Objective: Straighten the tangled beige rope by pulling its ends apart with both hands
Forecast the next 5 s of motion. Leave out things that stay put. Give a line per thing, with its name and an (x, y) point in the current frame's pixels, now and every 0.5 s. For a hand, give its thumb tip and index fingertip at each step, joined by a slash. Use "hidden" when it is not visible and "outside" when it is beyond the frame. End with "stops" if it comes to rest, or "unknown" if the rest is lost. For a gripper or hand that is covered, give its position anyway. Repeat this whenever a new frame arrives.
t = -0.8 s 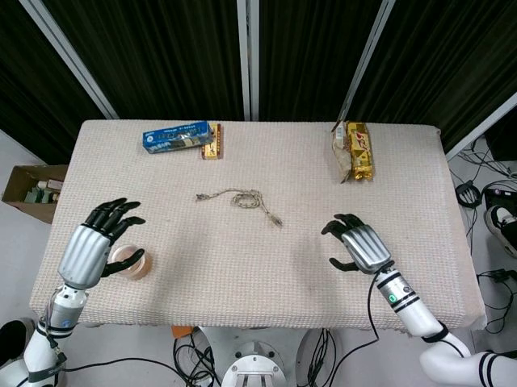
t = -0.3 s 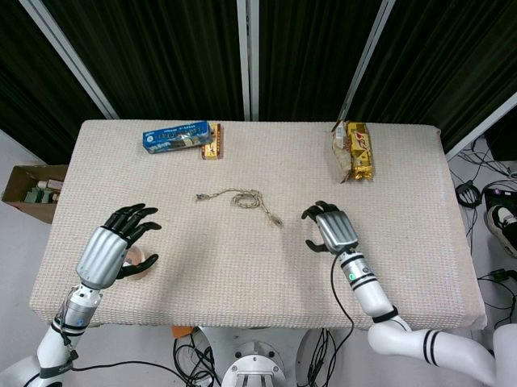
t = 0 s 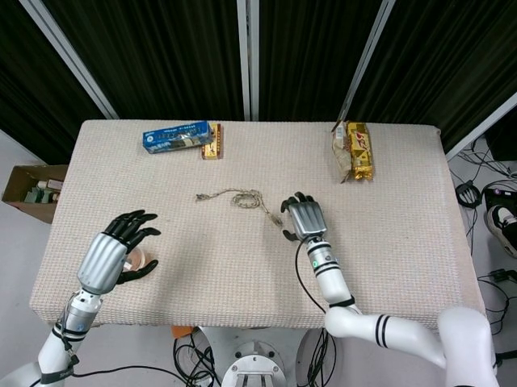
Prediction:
beige rope: (245, 201) (245, 201) (245, 201) (245, 201) (245, 201) (245, 201) (247, 199) (255, 193) (264, 190) stops
left robot hand: (157, 261)/(160, 233) (157, 264)/(160, 235) (155, 264)/(157, 235) (152, 265)/(155, 236) (151, 266)/(154, 237) (150, 266)/(153, 237) (157, 255)/(160, 227) (183, 226)/(187, 200) (216, 203)/(218, 188) (223, 199)/(224, 191) (221, 197)/(222, 193)
right robot hand: (284, 231)/(282, 211) (269, 221)/(271, 203) (265, 215)/(267, 204) (267, 212)/(268, 206) (267, 212)/(268, 206) (267, 211)/(267, 206) (274, 202)/(274, 197) (294, 183)/(292, 178) (312, 176)/(311, 171) (316, 177)/(316, 171) (317, 179)/(317, 173)

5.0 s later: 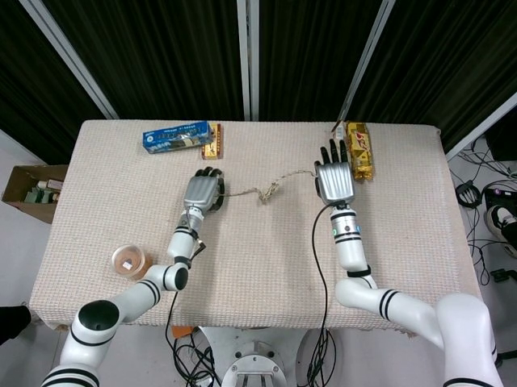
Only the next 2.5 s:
beige rope: (267, 189) (260, 189) (261, 201) (262, 211) stops
left robot hand: (221, 197)/(222, 193) (193, 193)/(194, 189) (152, 207)/(152, 203) (129, 215)/(130, 211) (131, 214)/(130, 202) (129, 214)/(126, 190)
right robot hand: (317, 179)/(317, 173) (342, 181)/(343, 176) (375, 194)/(376, 189) (393, 206)/(395, 201) (390, 217)/(392, 201) (389, 223)/(393, 190)

